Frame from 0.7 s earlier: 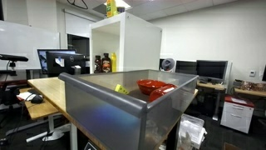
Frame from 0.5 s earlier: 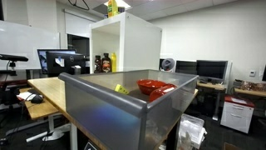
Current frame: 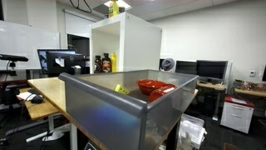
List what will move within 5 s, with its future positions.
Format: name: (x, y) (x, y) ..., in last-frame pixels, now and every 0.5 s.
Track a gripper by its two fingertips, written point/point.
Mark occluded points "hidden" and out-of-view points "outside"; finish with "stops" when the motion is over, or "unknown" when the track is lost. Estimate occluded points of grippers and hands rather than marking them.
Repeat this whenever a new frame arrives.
gripper: (118, 0)/(116, 3) outside/(113, 2) outside outside outside/(101, 4) (102, 9)/(97, 14) (101, 31)/(96, 34) (100, 45)/(95, 47) (98, 51)/(93, 53) (98, 55)/(93, 58) (94, 60)/(89, 61)

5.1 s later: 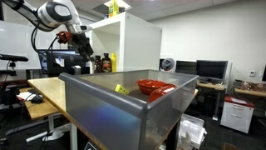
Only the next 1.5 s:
gripper: (93, 61)/(87, 62) (90, 63)/(84, 63) (87, 65)/(81, 65) (87, 64)/(79, 64)

